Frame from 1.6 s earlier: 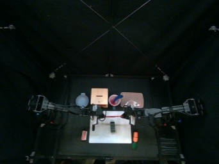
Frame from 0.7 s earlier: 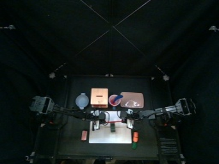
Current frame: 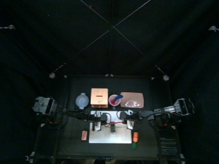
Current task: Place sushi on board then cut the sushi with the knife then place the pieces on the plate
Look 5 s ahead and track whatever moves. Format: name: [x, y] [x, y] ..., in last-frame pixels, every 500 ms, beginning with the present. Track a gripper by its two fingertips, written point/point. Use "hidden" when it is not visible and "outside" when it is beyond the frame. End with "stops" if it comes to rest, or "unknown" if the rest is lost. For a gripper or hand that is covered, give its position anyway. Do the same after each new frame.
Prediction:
red knife: [116, 123] [116, 123] [116, 123] [116, 123] [116, 123] [117, 124] [117, 124] [116, 125] [116, 125] [116, 126] [115, 128]
robot's right gripper: [122, 122]/[122, 121] [122, 122]/[122, 122] [122, 123]/[122, 122] [123, 123]/[123, 122] [123, 120]/[123, 119] [123, 121]/[123, 120] [123, 123]/[123, 122] [122, 125]/[123, 124] [122, 125]/[123, 124] [123, 126]/[123, 125] [123, 128]/[123, 127]

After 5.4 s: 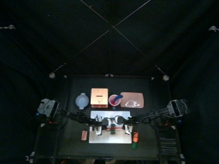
red knife: [116, 128] [117, 127] [118, 129] [116, 130] [116, 130] [116, 130] [116, 131] [116, 131] [116, 132] [117, 133] [121, 129]
robot's left gripper: [107, 129]/[107, 132] [108, 129]/[108, 131] [107, 132]/[107, 134] [107, 133]/[107, 135] [107, 133]/[107, 135] [107, 133]/[107, 135] [107, 133]/[106, 135] [107, 133]/[107, 135] [108, 133]/[107, 136] [107, 134]/[107, 137] [109, 129]/[108, 133]
robot's right gripper: [123, 128]/[123, 128] [124, 126]/[124, 125] [124, 128]/[124, 127] [124, 129]/[124, 128] [124, 129]/[124, 128] [123, 129]/[123, 128] [123, 129]/[123, 128] [123, 129]/[123, 129] [124, 132]/[124, 131] [124, 133]/[124, 132] [127, 129]/[127, 128]

